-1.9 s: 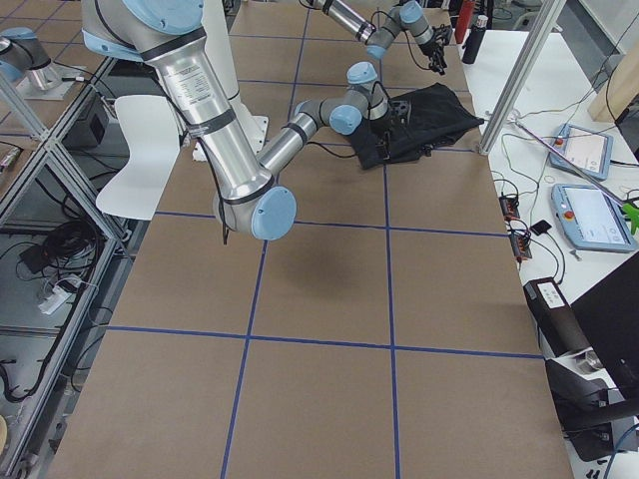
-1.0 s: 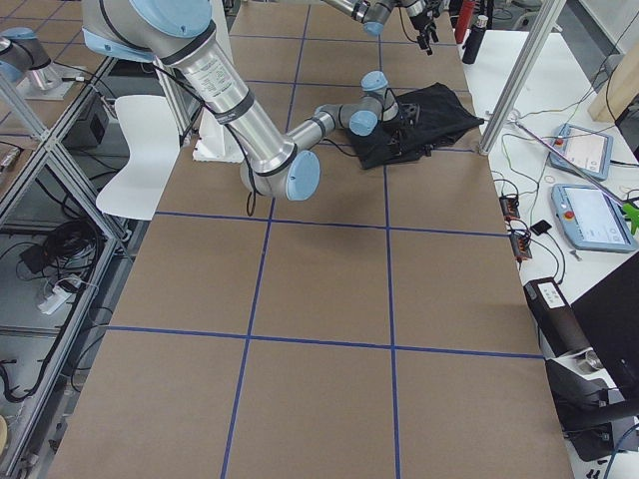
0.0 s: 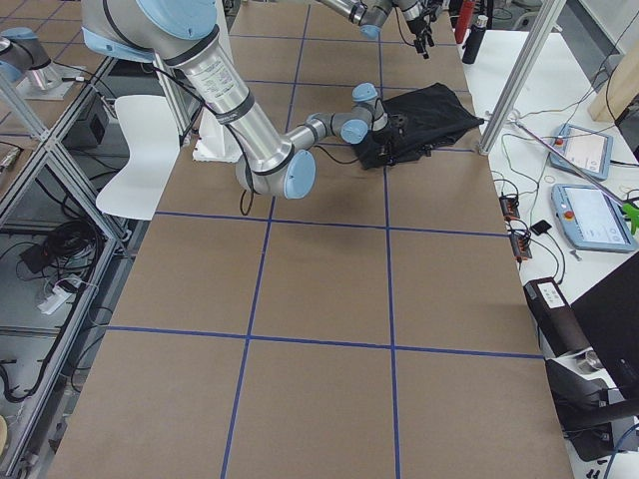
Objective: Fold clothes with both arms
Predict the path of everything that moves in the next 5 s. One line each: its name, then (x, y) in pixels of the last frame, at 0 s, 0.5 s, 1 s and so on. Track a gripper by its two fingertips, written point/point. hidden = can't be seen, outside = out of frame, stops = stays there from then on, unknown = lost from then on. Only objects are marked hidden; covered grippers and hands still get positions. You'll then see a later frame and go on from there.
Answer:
black garment: (411, 124) (411, 124) (411, 124) (405, 127) (400, 130) (391, 135) (380, 141) (368, 148) stops
robot's left gripper: (431, 47)/(426, 58) (431, 47)/(425, 59) (431, 47)/(426, 59) (429, 48)/(424, 59) (427, 50)/(422, 61) (427, 51)/(422, 61) (427, 51)/(422, 61) (426, 51)/(421, 62) (425, 51)/(420, 62) (424, 54)/(418, 65) (421, 59)/(416, 69)
robot's right gripper: (394, 154)/(392, 165) (393, 154)/(392, 165) (393, 154)/(392, 160) (392, 155)/(392, 155) (379, 151)/(379, 152) (338, 152)/(338, 153) (327, 163)/(327, 163) (338, 149)/(337, 160) (354, 145)/(353, 157) (351, 156)/(352, 165) (349, 158)/(351, 167)

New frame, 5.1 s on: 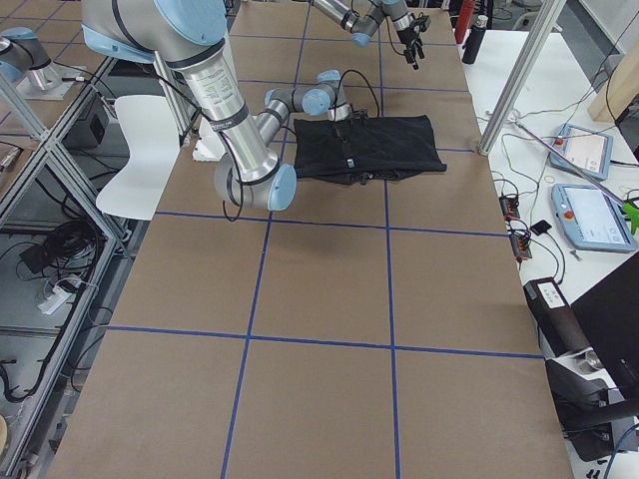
robot's right gripper: (349, 159)/(351, 167) (346, 159)/(348, 167) (345, 161)/(347, 170) (345, 165)/(347, 172) (348, 173)/(350, 180) (345, 187)/(349, 194) (351, 170)/(354, 179) (375, 148)/(378, 159) (386, 155)/(388, 166) (385, 161)/(387, 172) (382, 161)/(383, 172)

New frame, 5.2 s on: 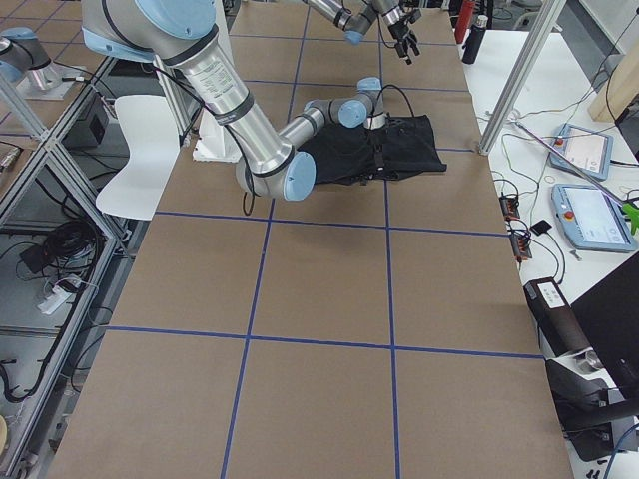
robot's left gripper: (417, 56)/(409, 64) (416, 56)/(409, 64) (414, 58)/(407, 66) (410, 59)/(404, 66) (369, 75)/(365, 80) (322, 98)/(320, 104) (305, 107)/(303, 115) (294, 116)/(292, 123) (294, 120)/(293, 124) stops
robot's right gripper: (379, 164)/(381, 175) (382, 177)/(385, 188) (388, 185)/(393, 196) (384, 167)/(388, 182) (362, 171)/(366, 190) (347, 182)/(352, 204) stops

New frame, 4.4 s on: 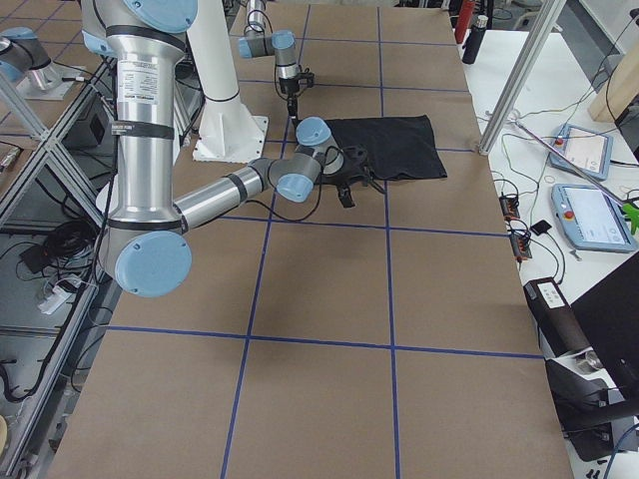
robot's left gripper: (295, 121)/(294, 124) (294, 122)/(294, 124) (295, 118)/(295, 118) (295, 106)/(295, 106) stops
robot's right gripper: (347, 182)/(352, 205) (347, 183)/(352, 205) (348, 181)/(353, 204) (347, 163)/(346, 186) (336, 147)/(327, 166) (331, 140)/(319, 157) (327, 148)/(316, 164) (323, 152)/(312, 168) (322, 156)/(312, 170) (322, 157)/(314, 168) (319, 162)/(318, 163)

